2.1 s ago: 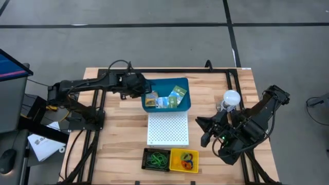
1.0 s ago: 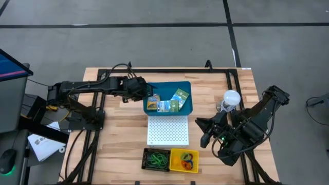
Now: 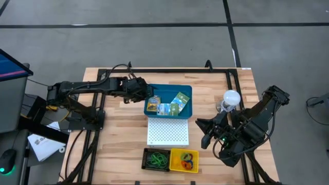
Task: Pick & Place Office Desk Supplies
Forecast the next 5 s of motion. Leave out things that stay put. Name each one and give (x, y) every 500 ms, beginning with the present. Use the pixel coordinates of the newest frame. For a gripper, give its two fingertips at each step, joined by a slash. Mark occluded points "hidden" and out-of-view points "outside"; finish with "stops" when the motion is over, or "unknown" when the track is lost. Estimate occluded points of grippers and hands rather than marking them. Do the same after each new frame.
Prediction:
robot's left gripper: (146, 98)/(150, 97) (144, 102)/(148, 102) (144, 105)/(147, 104) (143, 100)/(146, 100) (135, 96)/(138, 96) (127, 109)/(128, 111) (126, 114)/(127, 117) (126, 116)/(126, 119) (127, 115)/(128, 118) (133, 122)/(134, 125) (132, 122)/(133, 125)
robot's right gripper: (196, 121)/(197, 119) (195, 121)/(197, 120) (196, 122)/(197, 121) (196, 122)/(197, 121) (196, 124)/(197, 122) (198, 141)/(199, 141) (196, 172)/(198, 172) (195, 166)/(197, 166) (183, 172)/(184, 169) (183, 172)/(185, 164) (183, 176)/(185, 167)

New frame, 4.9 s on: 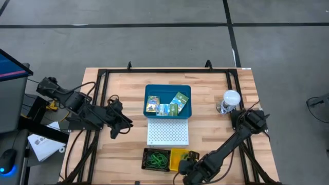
yellow bin with colored rings: (184, 160) (184, 160) (187, 168) (189, 173) (186, 165) (182, 156) (180, 148) (181, 145) (182, 142) (183, 140) (184, 136)
robot's left gripper: (133, 122)/(133, 126) (132, 122)/(132, 125) (132, 122)/(132, 125) (132, 122)/(132, 125) (132, 121)/(133, 125) (136, 120)/(137, 123) (142, 122)/(144, 124) (138, 116)/(139, 118) stops
robot's right gripper: (184, 178)/(185, 169) (183, 174)/(184, 167) (186, 170)/(186, 170) outside (195, 177)/(195, 177) (193, 159)/(193, 159) (190, 147)/(190, 147) (193, 145)/(193, 145) (191, 145)/(191, 145) (193, 140)/(193, 140) (192, 137)/(192, 137)

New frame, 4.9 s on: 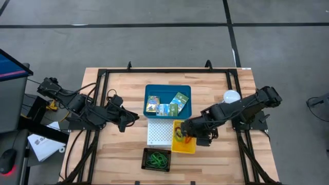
yellow bin with colored rings: (184, 137) (183, 136) (181, 134) stops
robot's right gripper: (193, 138)/(193, 138) (191, 135)/(191, 135) (190, 133)/(190, 133) (188, 135)/(187, 134) (188, 135)/(187, 134) (188, 135)/(186, 134) (189, 136)/(184, 133) (190, 131)/(185, 128) (191, 127)/(186, 123) (190, 127)/(185, 123) (195, 128)/(189, 124)

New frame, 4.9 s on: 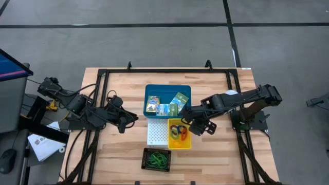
robot's left gripper: (137, 116)/(138, 118) (136, 118)/(138, 121) (131, 138)/(131, 141) (128, 141)/(128, 145) (127, 142)/(127, 146) (128, 141)/(128, 145) (128, 141)/(128, 145) (117, 151)/(117, 155) (120, 160)/(126, 166) (137, 157)/(143, 161) (142, 167)/(141, 174)
robot's right gripper: (194, 128)/(188, 124) (194, 131)/(189, 125) (183, 161)/(181, 155) (166, 170)/(166, 170) (172, 157)/(172, 157) (173, 149)/(173, 149) (174, 156)/(174, 156) (183, 178)/(183, 178) outside/(201, 183) (207, 181)/(209, 177) (209, 178)/(212, 174)

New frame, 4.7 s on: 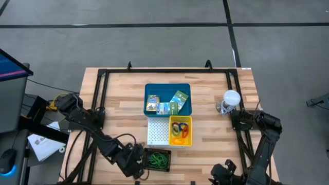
black basket with green cord: (156, 160) (156, 160) (156, 160) (156, 160) (156, 160) (156, 160) (155, 162) (153, 165) (143, 160) (132, 150) (128, 144)
robot's left gripper: (141, 161)/(144, 168) (150, 164)/(148, 171) (155, 169)/(153, 176) (157, 170)/(155, 177) (143, 165)/(145, 170) (141, 157)/(146, 159) (140, 159)/(144, 162) (141, 160)/(142, 161) (133, 159)/(133, 159) (120, 141)/(120, 141) (119, 140)/(122, 142)
robot's right gripper: (209, 180)/(211, 175) (209, 177)/(211, 173) (208, 175)/(211, 171) (209, 175)/(211, 171) (208, 175)/(211, 172) (207, 175)/(210, 171) (207, 175)/(210, 171) (207, 175)/(210, 171) (207, 174)/(210, 171) (204, 173)/(207, 170) (199, 171)/(202, 168)

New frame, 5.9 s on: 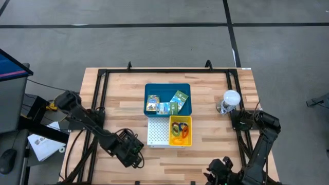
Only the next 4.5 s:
black basket with green cord: (129, 144) (130, 142) (131, 140) (132, 138) (138, 135) (144, 133) (148, 132) (152, 132) (155, 133) (157, 133)
robot's left gripper: (133, 156)/(137, 159) (132, 154)/(132, 155) (119, 151)/(119, 151) (127, 152)/(127, 152) (134, 153)/(134, 153) (140, 146)/(140, 146) (144, 148)/(144, 148) (147, 147)/(147, 147) (150, 146)/(150, 146) (151, 147)/(151, 148)
robot's right gripper: (204, 174)/(207, 170) (204, 173)/(207, 169) (203, 170)/(206, 167) (203, 169)/(207, 166) (204, 169)/(207, 165) (205, 170)/(207, 166) (204, 168)/(207, 164) (205, 168)/(208, 164) stops

